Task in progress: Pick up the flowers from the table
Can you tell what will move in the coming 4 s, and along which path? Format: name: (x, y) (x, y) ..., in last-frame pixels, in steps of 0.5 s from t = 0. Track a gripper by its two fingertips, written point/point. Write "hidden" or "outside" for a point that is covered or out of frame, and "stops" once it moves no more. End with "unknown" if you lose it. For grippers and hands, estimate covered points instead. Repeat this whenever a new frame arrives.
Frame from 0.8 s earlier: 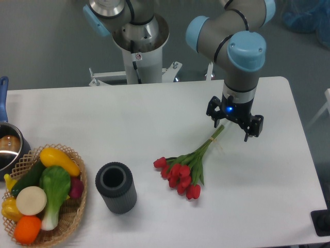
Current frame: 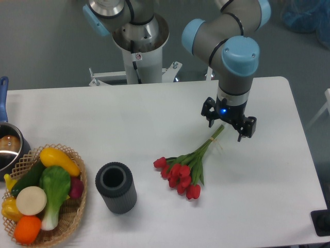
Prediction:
bunch of red tulips: (189, 163) (189, 163) (189, 163) (189, 163) (189, 163) (189, 162) (194, 164) (201, 163) (210, 157)
gripper: (240, 139)/(213, 126) (227, 142)/(202, 129) (222, 150)/(198, 137) (205, 163)/(183, 148) (200, 166)/(181, 152) (194, 162)/(188, 159) (193, 159)/(193, 159) (205, 162)/(205, 162) (216, 154)/(216, 154)

